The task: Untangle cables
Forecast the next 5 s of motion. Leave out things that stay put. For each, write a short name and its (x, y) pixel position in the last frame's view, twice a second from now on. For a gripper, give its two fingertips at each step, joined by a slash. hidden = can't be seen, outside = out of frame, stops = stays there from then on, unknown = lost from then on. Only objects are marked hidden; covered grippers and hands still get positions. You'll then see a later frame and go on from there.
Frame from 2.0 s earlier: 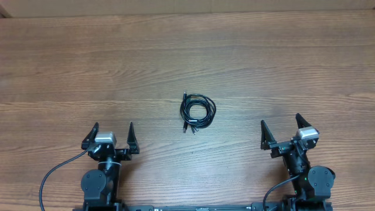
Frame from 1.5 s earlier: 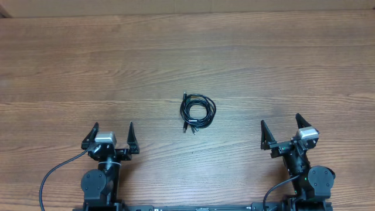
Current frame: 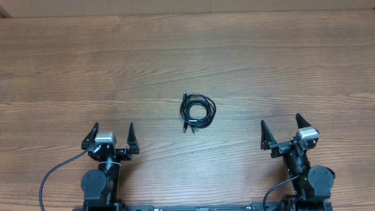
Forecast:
black cable with silver plugs: (198, 110) (198, 110) (198, 110) (198, 110) (198, 110) (198, 110) (198, 110) (198, 110) (198, 106) (197, 92) (200, 68)
robot's left gripper: (99, 124)/(130, 123) (99, 124)/(130, 123) (99, 124)/(130, 123) (99, 124)/(130, 123) (109, 117)/(141, 122) (116, 112)/(148, 125) (135, 109)/(159, 107) (135, 132)/(158, 119) (136, 134)/(159, 121) (147, 133)/(171, 122) (151, 130)/(174, 118)
robot's right gripper: (264, 121)/(295, 115) (264, 121)/(295, 115) (264, 121)/(295, 115) (244, 144)/(263, 121) (271, 130)/(303, 112) (269, 99)/(297, 96) (222, 95)/(239, 100) (205, 102)/(219, 104) (208, 107)/(209, 107) (200, 84)/(200, 84) (209, 49)/(209, 49)

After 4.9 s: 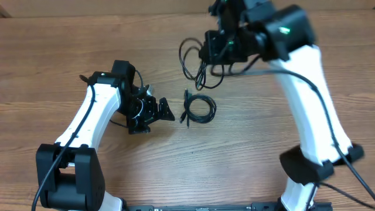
black cable with silver plugs: (200, 66) (200, 78) (200, 90) (200, 102) (185, 98) (177, 102) (176, 105) (175, 109) (174, 110) (174, 106) (173, 110)
robot's left gripper: (151, 130)/(174, 119) (164, 128)/(183, 118) (161, 83)/(173, 78) (161, 79)/(172, 75) (151, 83)/(165, 77) (126, 96)/(144, 82) (129, 93)/(137, 71) (136, 84)/(133, 54) (141, 78)/(137, 55) (152, 71)/(152, 69) (150, 78)/(150, 78)
robot's right gripper: (204, 54)/(204, 54) (215, 50)/(215, 50) (204, 62)/(204, 62) (183, 71)/(183, 71) (162, 67)/(162, 67) (156, 74)/(156, 74) (165, 67)/(165, 67) (164, 85)/(164, 85) (146, 94)/(146, 94) (145, 91)/(145, 91) (158, 103)/(188, 91)

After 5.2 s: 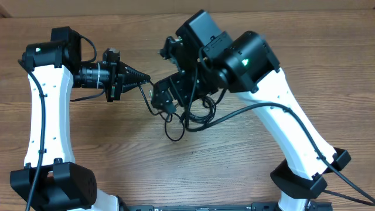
black cable with silver plugs: (173, 113) (164, 108) (163, 106) (161, 106) (159, 87) (164, 70) (179, 75) (175, 69) (171, 64) (170, 62) (171, 56)
robot's left gripper: (149, 77)/(150, 77) (136, 69)/(136, 69) (135, 64)/(135, 64) (123, 76)/(123, 69) (118, 90)/(127, 66) (112, 110)/(130, 92) (102, 119)/(129, 109) (101, 126)/(131, 119) (122, 126)/(150, 128) (132, 124)/(159, 133) (132, 109)/(158, 115)
robot's right gripper: (156, 105)/(184, 89) (137, 112)/(157, 97) (140, 99)/(140, 99) (145, 85)/(145, 85) (135, 27)/(135, 27) (162, 1)/(162, 1) (174, 11)/(174, 11) outside (167, 1)/(167, 1) outside outside

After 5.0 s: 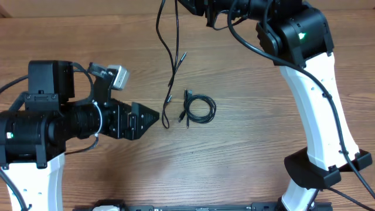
black cable with silver plugs: (171, 56) (171, 54) (163, 59) (158, 67) (161, 67) (162, 66) (161, 69) (159, 70) (157, 60) (152, 57) (146, 56)
robot's left gripper: (132, 109)/(158, 115) (135, 87)/(161, 98) (130, 62)/(158, 74) (141, 47)/(158, 55) (152, 52)/(153, 52) (147, 51)/(157, 55) (150, 48)/(163, 56) (156, 51)/(156, 51) (147, 34)/(147, 34) (116, 14)/(116, 14) (128, 18)/(128, 18)
robot's right gripper: outside outside outside outside outside (150, 3)/(150, 3) (142, 8)/(142, 8) (148, 5)/(148, 5) outside/(204, 7) (217, 27)/(237, 42) (173, 45)/(203, 50)

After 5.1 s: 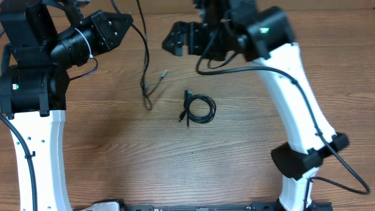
black cable with silver plugs: (145, 56) (140, 56) (135, 57) (128, 57) (125, 59) (135, 67) (133, 71) (105, 59) (110, 50) (114, 41) (81, 64)
robot's left gripper: (131, 19)/(131, 19) (139, 23)/(139, 23) (139, 22)/(139, 21) (109, 26)/(109, 26) (119, 29)/(119, 29) (124, 29)/(124, 29) (94, 25)/(94, 25) (106, 7)/(106, 7) outside outside (22, 15)/(24, 14)
robot's right gripper: (165, 48)/(194, 52) (157, 57)/(172, 59) (170, 68)/(171, 68) (200, 54)/(205, 55) (128, 79)/(150, 76) (148, 85)/(149, 85) (187, 73)/(198, 74) (187, 73)/(214, 76) (194, 66)/(224, 70) (189, 78)/(221, 79) (170, 94)/(203, 91)

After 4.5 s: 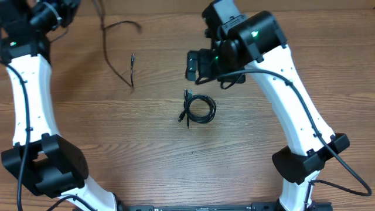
black cable with silver plugs: (114, 41) (81, 64) (65, 73) (60, 72) (56, 72) (57, 67) (59, 62) (62, 57) (61, 58) (61, 58) (63, 51)
robot's left gripper: outside (22, 15)/(24, 14) (26, 67)/(47, 51) (48, 115)/(64, 91) (51, 113)/(64, 92) (64, 100)/(64, 100) (27, 37)/(27, 37) (56, 77)/(68, 56) (58, 96)/(77, 78) (65, 86)/(80, 70) (71, 59)/(71, 59)
robot's right gripper: (189, 78)/(221, 79) (170, 94)/(203, 91) (168, 96)/(200, 93) (168, 97)/(200, 93) (168, 97)/(200, 93) (167, 97)/(200, 93) (167, 97)/(199, 93) (167, 97)/(199, 94) stops

